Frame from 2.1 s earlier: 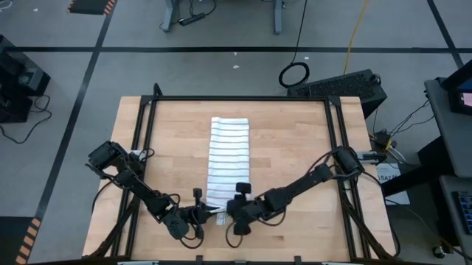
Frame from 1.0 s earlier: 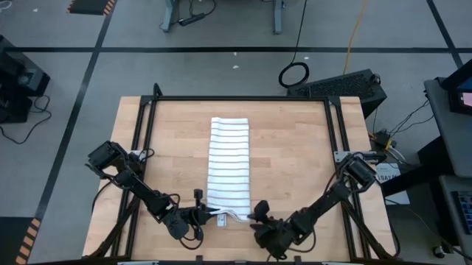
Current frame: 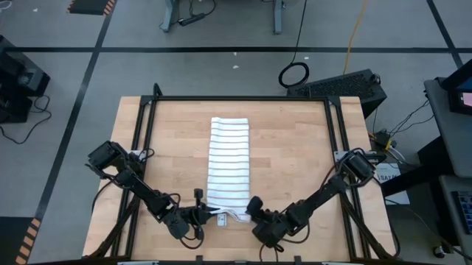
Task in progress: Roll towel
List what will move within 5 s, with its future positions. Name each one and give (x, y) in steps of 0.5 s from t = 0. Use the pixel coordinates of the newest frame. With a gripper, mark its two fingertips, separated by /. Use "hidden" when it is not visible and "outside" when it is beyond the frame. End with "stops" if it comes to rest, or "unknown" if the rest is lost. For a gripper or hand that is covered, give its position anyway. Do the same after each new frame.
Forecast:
white striped towel: (229, 169) (229, 169) (229, 169) (228, 169) (228, 174) (229, 185) (230, 190) (229, 189) (229, 193) stops
robot's left gripper: (220, 210)/(220, 211) (221, 209)/(221, 210) (220, 208)/(220, 209) (220, 208)/(220, 209) (217, 218)/(217, 219) (213, 220)/(213, 221) (211, 230)/(211, 231) (211, 242)/(210, 244) (210, 233)/(209, 234) (210, 224)/(210, 225) (212, 221)/(212, 222)
robot's right gripper: (250, 217)/(246, 210) (245, 219)/(240, 213) (244, 222)/(240, 214) (242, 219)/(240, 214) (243, 220)/(243, 220) (245, 227)/(245, 227) (244, 239)/(244, 239) (245, 244)/(245, 244) (243, 246)/(243, 246) (241, 236)/(241, 235) (245, 230)/(243, 221)

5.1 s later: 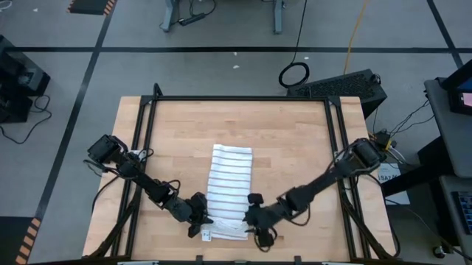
robot's left gripper: (213, 221)/(213, 222) (213, 220)/(213, 221) (214, 219)/(214, 221) (211, 220)/(210, 225) (207, 218)/(204, 227) (213, 223)/(210, 233) (211, 232)/(204, 247) (211, 223)/(204, 235) (211, 224)/(207, 230) (211, 225)/(210, 226) (212, 226)/(212, 227)
robot's right gripper: (245, 231)/(243, 221) (237, 236)/(236, 232) (235, 222)/(235, 222) (236, 221)/(236, 221) (236, 221)/(236, 221) (236, 221)/(236, 221) (236, 221)/(236, 221) (236, 221)/(236, 221) (235, 219)/(235, 219) (235, 218)/(235, 218) (250, 235)/(249, 225)

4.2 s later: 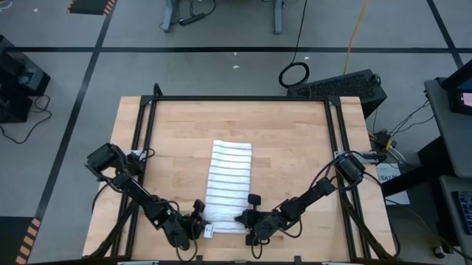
robot's left gripper: (210, 225)/(209, 227) (212, 226)/(211, 227) (214, 227)/(214, 228) (215, 221)/(215, 222) (217, 221)/(217, 222) (217, 221)/(217, 222) (215, 223)/(215, 225) (210, 237)/(210, 238) (208, 223)/(208, 225) (204, 224)/(203, 233) (210, 223)/(208, 240)
robot's right gripper: (235, 219)/(235, 219) (240, 223)/(240, 220) (250, 237)/(248, 223) (251, 237)/(249, 223) (249, 231)/(248, 219) (246, 223)/(246, 215) (245, 224)/(245, 224) (244, 235)/(244, 235) (241, 227)/(241, 227) (240, 228)/(240, 228) (238, 225)/(238, 224)

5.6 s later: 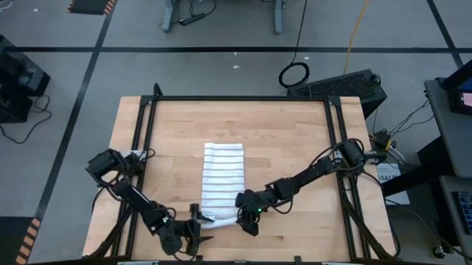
white striped towel: (223, 186) (223, 189) (222, 204) (222, 202) (220, 204) (219, 204) (218, 205) (218, 205) (217, 197) stops
robot's left gripper: (215, 222)/(213, 237) (213, 230)/(213, 231) (213, 236)/(213, 237) (211, 232)/(211, 233) (209, 233)/(209, 234) (210, 231)/(210, 235) (206, 237)/(205, 243) (206, 229)/(206, 235) (204, 219)/(204, 226) (199, 206)/(198, 223) (206, 214)/(202, 231)
robot's right gripper: (236, 221)/(236, 221) (240, 227)/(240, 227) (244, 240)/(244, 240) (243, 231)/(243, 231) (244, 228)/(244, 224) (244, 232)/(244, 227) (243, 223)/(243, 221) (231, 236)/(231, 236) (226, 221)/(226, 221) stops

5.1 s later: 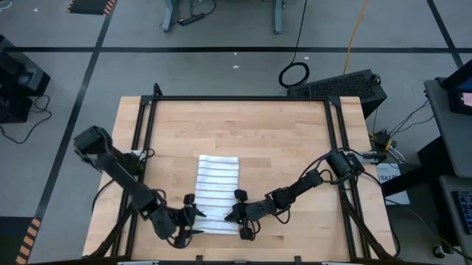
robot's left gripper: (207, 217)/(204, 232) (203, 224)/(203, 225) (203, 219)/(203, 225) (203, 217)/(203, 224) (204, 217)/(204, 224) (197, 227)/(194, 242) (198, 222)/(195, 235) (197, 216)/(196, 230) (198, 215)/(197, 220) (197, 220)/(197, 222) (200, 218)/(200, 219)
robot's right gripper: (225, 218)/(225, 218) (225, 218)/(225, 218) (227, 225)/(226, 222) (228, 229)/(228, 221) (227, 222)/(227, 217) (227, 222)/(227, 217) (227, 222)/(227, 216) (227, 222)/(227, 217) (228, 224)/(227, 219) (237, 229)/(236, 222) (236, 235)/(234, 221)

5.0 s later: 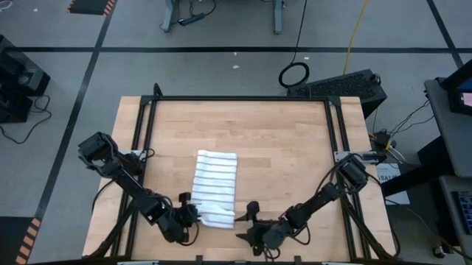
white striped towel: (215, 189) (217, 188) (218, 188) (216, 194) (222, 197) (220, 211) (217, 213) (213, 211) (210, 211) (207, 210) (207, 207)
robot's left gripper: (200, 218)/(200, 219) (206, 218)/(206, 219) (208, 218)/(209, 219) (209, 225)/(209, 226) (209, 224)/(209, 226) (205, 240)/(205, 241) (204, 237)/(204, 239) (203, 230)/(203, 232) (196, 230)/(196, 231) (195, 229)/(195, 231) (194, 224)/(194, 226)
robot's right gripper: (236, 235)/(234, 221) (237, 228)/(234, 217) (235, 220)/(233, 211) (237, 219)/(236, 219) (239, 224)/(239, 223) (240, 239)/(240, 239) (241, 237)/(241, 237) (239, 230)/(239, 230) (232, 223)/(232, 221) (219, 215)/(219, 208) (215, 195)/(215, 194)

